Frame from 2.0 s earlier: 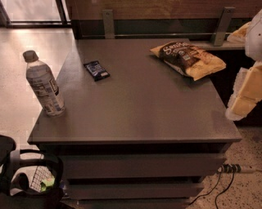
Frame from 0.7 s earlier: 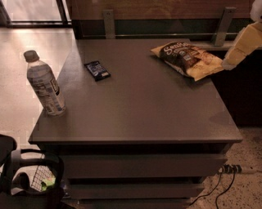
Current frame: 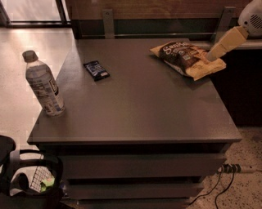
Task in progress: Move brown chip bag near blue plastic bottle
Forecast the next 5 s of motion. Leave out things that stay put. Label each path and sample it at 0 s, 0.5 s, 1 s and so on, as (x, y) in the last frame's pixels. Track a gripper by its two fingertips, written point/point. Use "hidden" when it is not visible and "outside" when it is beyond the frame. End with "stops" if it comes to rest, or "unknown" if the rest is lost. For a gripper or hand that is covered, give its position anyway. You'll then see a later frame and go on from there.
robot gripper: (210, 58)/(210, 56) (200, 60)/(202, 58) (191, 62)/(195, 60) (183, 61)/(190, 58) (175, 63)/(187, 59) (172, 66)/(184, 61) (173, 65)/(184, 61) (174, 64)/(183, 60) stops

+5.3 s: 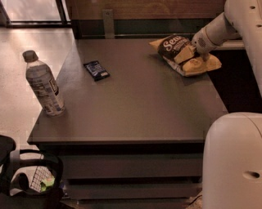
brown chip bag: (185, 56) (186, 55) (188, 49) (190, 43) (184, 41) (175, 41) (163, 43) (156, 44) (140, 55) (120, 73) (110, 94)
robot gripper: (176, 62)/(182, 60) (177, 60)/(184, 58) (180, 54)/(187, 52) (183, 47)/(190, 46) (178, 46)/(185, 45) (171, 47)/(177, 47) (160, 50)/(167, 49) (154, 51)/(161, 51) (139, 63)/(146, 62) (119, 82)/(126, 81) (107, 102)/(114, 100)

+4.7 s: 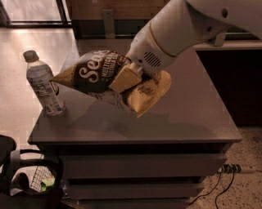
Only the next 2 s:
brown chip bag: (114, 80) (111, 96) (113, 102) (113, 103) (114, 107)
robot gripper: (112, 90)/(120, 88) (108, 104)/(115, 102) (110, 108)/(117, 105) (109, 109)/(117, 104) (108, 111)/(120, 102)

